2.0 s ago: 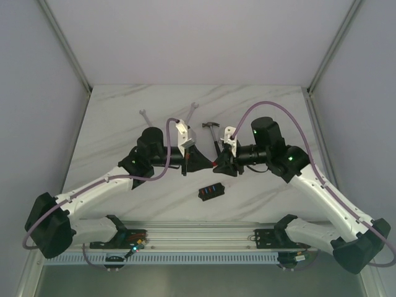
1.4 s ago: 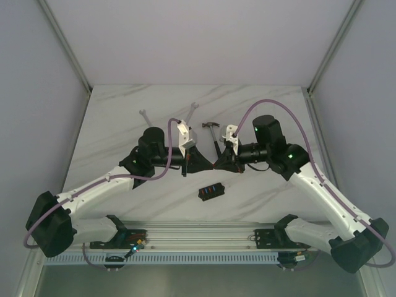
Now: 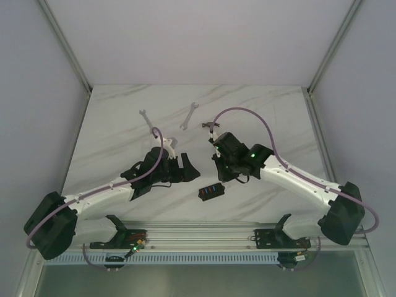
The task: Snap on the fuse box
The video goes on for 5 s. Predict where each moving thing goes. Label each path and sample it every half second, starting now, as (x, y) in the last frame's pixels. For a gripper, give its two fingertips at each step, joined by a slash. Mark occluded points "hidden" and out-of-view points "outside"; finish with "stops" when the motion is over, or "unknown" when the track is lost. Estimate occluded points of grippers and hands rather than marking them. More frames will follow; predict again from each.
left gripper: (200, 174)/(198, 176) (202, 183)/(199, 184) (202, 186)/(199, 189) (202, 189)/(199, 192) (202, 189)/(199, 192) (202, 189)/(199, 192) (202, 189)/(199, 192) (202, 189)/(199, 192) (201, 188)/(198, 190) stops
right gripper: (218, 178)/(222, 180) (218, 184)/(222, 185) (216, 186)/(220, 187) (215, 187)/(218, 187) (215, 188)/(218, 188) stops

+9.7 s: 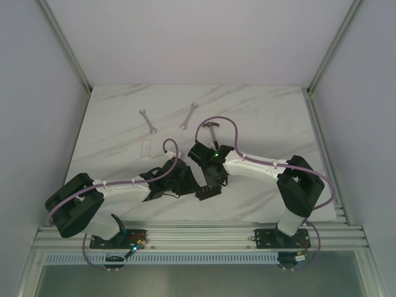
left gripper: (201, 188)/(197, 192) (201, 188)/(197, 192) (201, 188)/(197, 192) (196, 189)/(196, 192) (196, 190)/(199, 197) (198, 189)/(202, 198) (200, 188)/(204, 197) (201, 188)/(206, 197) stops

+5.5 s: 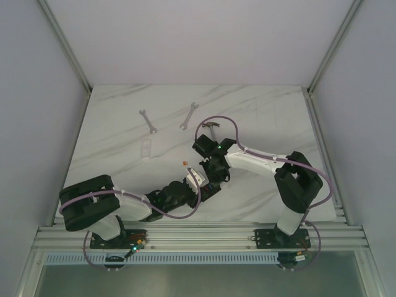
left gripper: (203, 187)/(208, 197) (203, 187)/(208, 197) (201, 187)/(207, 196) (198, 187)/(203, 197) (183, 167)/(192, 177) (155, 157)/(168, 170) (148, 157)/(163, 170) stops
right gripper: (212, 185)/(215, 184) (212, 186)/(215, 184) (211, 179)/(216, 179) (210, 178)/(217, 178) (200, 171)/(207, 169) (186, 168)/(194, 164) (183, 171)/(190, 166) stops

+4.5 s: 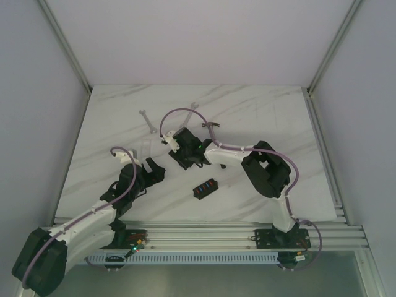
left gripper: (149, 158)/(165, 170) (150, 158)/(166, 171) (150, 157)/(166, 170) (150, 158)/(169, 169) (175, 169)/(183, 170) (193, 162)/(198, 165) (195, 160)/(198, 163) stops
right gripper: (185, 170)/(189, 167) (185, 171)/(188, 168) (185, 171)/(187, 170) (188, 173)/(191, 171) (191, 163)/(194, 165) (192, 156)/(194, 159) (194, 156)/(196, 159) (196, 157)/(197, 160) (196, 157)/(197, 160) (200, 155)/(204, 163) (208, 155)/(205, 163)

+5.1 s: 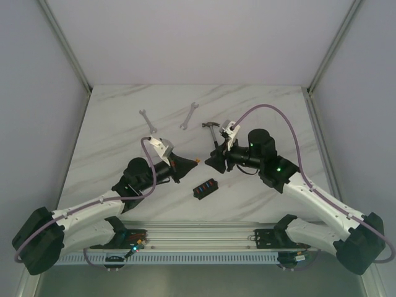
orange blade fuse: (198, 161) (201, 170) (202, 172) (203, 170) (206, 166) hidden hidden hidden hidden hidden hidden
left gripper: (197, 161)/(197, 164) (200, 171)/(201, 173) (202, 172)/(202, 174) (199, 171)/(201, 176) (192, 173)/(199, 184) (193, 185)/(198, 198) (198, 186)/(204, 197) stops
right gripper: (209, 155)/(205, 163) (204, 161)/(202, 170) (202, 168)/(202, 172) (203, 169)/(204, 171) (209, 166)/(210, 169) (216, 171)/(219, 174) (216, 177)/(219, 180) (215, 180)/(218, 182) (212, 180)/(215, 181) stops

